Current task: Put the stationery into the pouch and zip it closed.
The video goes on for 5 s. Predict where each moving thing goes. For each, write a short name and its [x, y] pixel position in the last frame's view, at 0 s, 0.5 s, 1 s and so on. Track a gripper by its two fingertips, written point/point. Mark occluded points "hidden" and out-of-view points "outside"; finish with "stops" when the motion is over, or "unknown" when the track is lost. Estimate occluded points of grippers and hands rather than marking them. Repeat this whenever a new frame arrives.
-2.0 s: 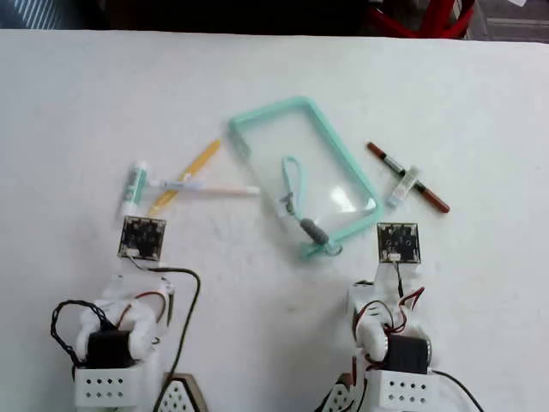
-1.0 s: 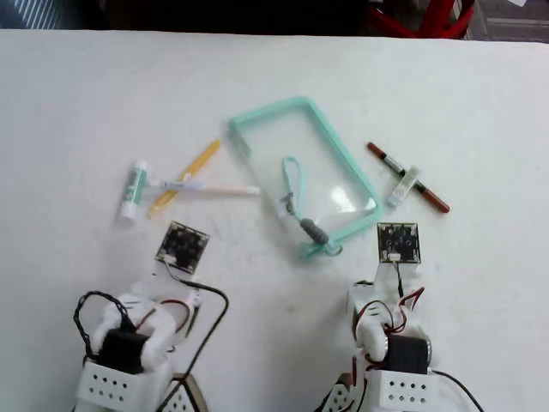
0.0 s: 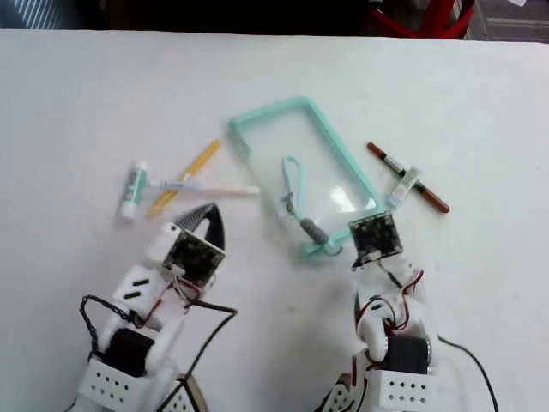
left gripper: [212, 203]/[217, 204] [203, 203]/[212, 205] [204, 209]/[220, 216] [204, 209]/[220, 216] [204, 209]/[220, 216] [209, 211]/[226, 219] [209, 211]/[226, 219] [209, 211]/[230, 221] [209, 211]/[234, 223] [213, 212]/[242, 228] [238, 218]/[264, 241]
right gripper: [371, 249]/[377, 247] [350, 236]/[364, 230] [318, 235]/[339, 223] [304, 230]/[327, 217] [306, 233]/[327, 222] [308, 235]/[324, 227] [310, 235]/[321, 227] [315, 222]/[326, 214] [320, 208]/[332, 201] [326, 193]/[338, 187] [333, 171]/[347, 165]

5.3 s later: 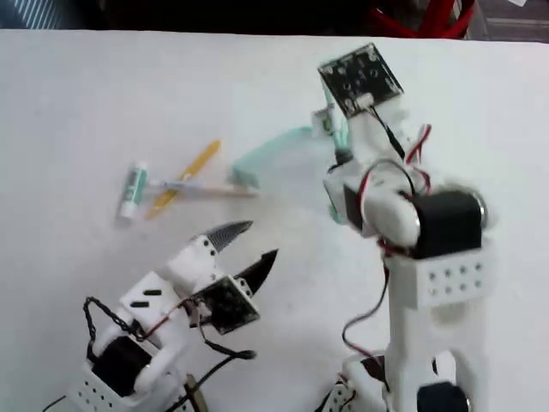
clear pouch with teal trim: [311, 173] [306, 175] [304, 180] [304, 183] [304, 183] [306, 181] [312, 179] [324, 178] [327, 179] [327, 179] [321, 179]
pastel blue and pink pen: [204, 188] [203, 190] [202, 205] [202, 215] stops
left gripper: [253, 221]/[278, 249] [260, 206]/[283, 228] [275, 197]/[296, 218] [286, 188]/[310, 218] [295, 181]/[320, 216] [305, 169]/[330, 205] [317, 159]/[333, 188] [311, 169]/[329, 186] [298, 181]/[320, 192] [294, 186]/[316, 197] [287, 185]/[312, 195]
right gripper: [337, 157]/[352, 152] [311, 152]/[328, 145] [304, 154]/[322, 146] [305, 157]/[324, 149] [305, 157]/[324, 149] [306, 157]/[325, 149] [323, 142]/[345, 136] [360, 115]/[383, 112] [398, 86]/[419, 84] [408, 79]/[426, 79] [424, 102]/[447, 104]

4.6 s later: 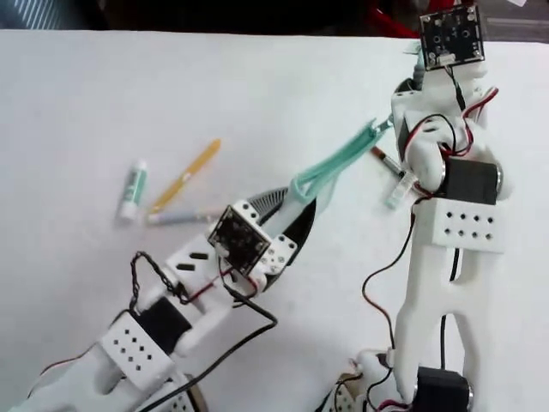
clear pouch with teal trim: [327, 179] [320, 179] [313, 180] [307, 180] [301, 181] [295, 181] [295, 184] [295, 185] stops
small wrapped eraser: [401, 189] [401, 189] [401, 189] [402, 188] [402, 187] [403, 186] [420, 135] [378, 101] [292, 114] [281, 132] [278, 140]
red and black marker: [408, 178] [408, 178] [408, 178] [404, 177] [398, 176] [391, 174] [390, 174] [390, 174] hidden [390, 174] [390, 174]
left gripper: [293, 187]/[316, 197] [285, 184]/[311, 194] [276, 181]/[306, 191] [270, 178]/[302, 188] [265, 176]/[298, 185] [260, 174]/[293, 183] [262, 183]/[297, 195] [264, 191]/[301, 204] stops
right gripper: [409, 79]/[426, 79] [427, 108]/[452, 110] [446, 137]/[478, 141] [435, 152]/[464, 157] [418, 164]/[441, 168] [400, 175]/[418, 180] [409, 127]/[432, 130] [361, 94]/[390, 91] [273, 110]/[302, 101] [264, 129]/[290, 120] [262, 134]/[288, 126]

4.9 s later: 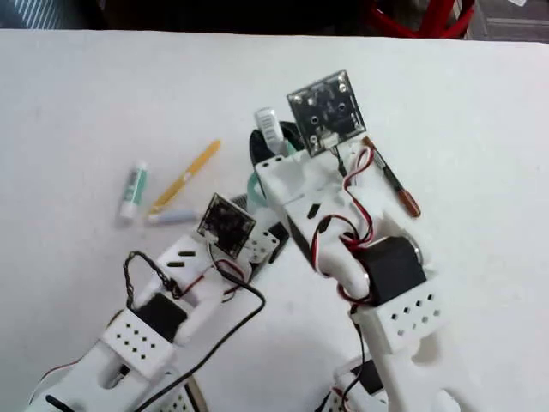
clear pouch with teal trim: [295, 188] [305, 195] [297, 189] [297, 188] [289, 182] [283, 178] [284, 178] [287, 180] [294, 186] [285, 180] [285, 180]
small wrapped eraser: [272, 136] [305, 159] [277, 142] [275, 147] [291, 149] hidden hidden hidden hidden hidden hidden
left gripper: [264, 191]/[300, 206] [265, 189]/[299, 207] [259, 188]/[293, 203] [259, 185]/[292, 199] [255, 180]/[288, 196] [252, 178]/[287, 194] [254, 179]/[290, 194] [256, 180]/[293, 193] [260, 183]/[296, 196] [255, 179]/[292, 192] [254, 179]/[292, 191]
right gripper: [256, 130]/[281, 122] [287, 151]/[312, 143] [260, 135]/[283, 126] [256, 137]/[279, 127] [271, 135]/[295, 125] [273, 133]/[296, 123] [268, 139]/[289, 127] [281, 152]/[299, 139] [294, 183]/[306, 166] [296, 189]/[305, 169] [290, 107]/[313, 97]

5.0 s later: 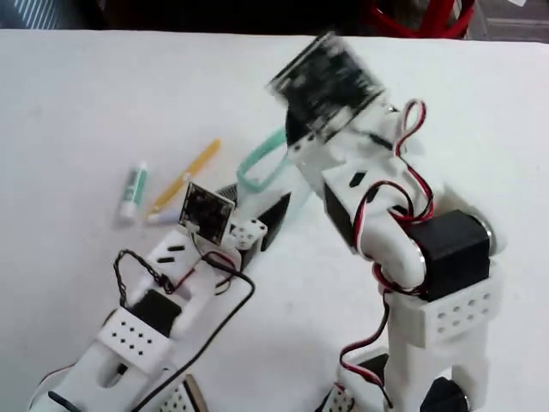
small wrapped eraser: hidden hidden [366, 150] hidden [378, 251] hidden hidden hidden hidden hidden [280, 112]
right gripper: [290, 107]/[313, 97] [324, 127]/[347, 121] [354, 160]/[377, 156] [368, 233]/[389, 223] [377, 246]/[403, 233] [362, 245]/[387, 229] [364, 253]/[388, 238] [366, 253]/[384, 239] [374, 221]/[391, 212] [352, 153]/[375, 146] [261, 99]/[287, 87]

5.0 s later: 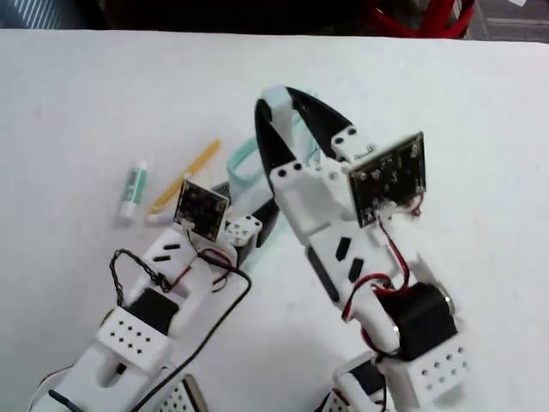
small wrapped eraser: [280, 112] [265, 127] hidden hidden hidden hidden hidden hidden hidden hidden hidden
red and black marker: [390, 174] [390, 174] [390, 174] hidden hidden hidden [392, 174] [417, 143] [407, 127] [359, 124] [309, 114]
right gripper: [261, 99]/[287, 87] [247, 113]/[270, 103] [249, 132]/[284, 119] [324, 120]/[371, 112] [374, 119]/[415, 116] [380, 145]/[407, 142] [386, 171]/[399, 167] [413, 148]/[423, 144] [400, 130]/[414, 126] [351, 124]/[365, 120] [300, 113]/[315, 109]

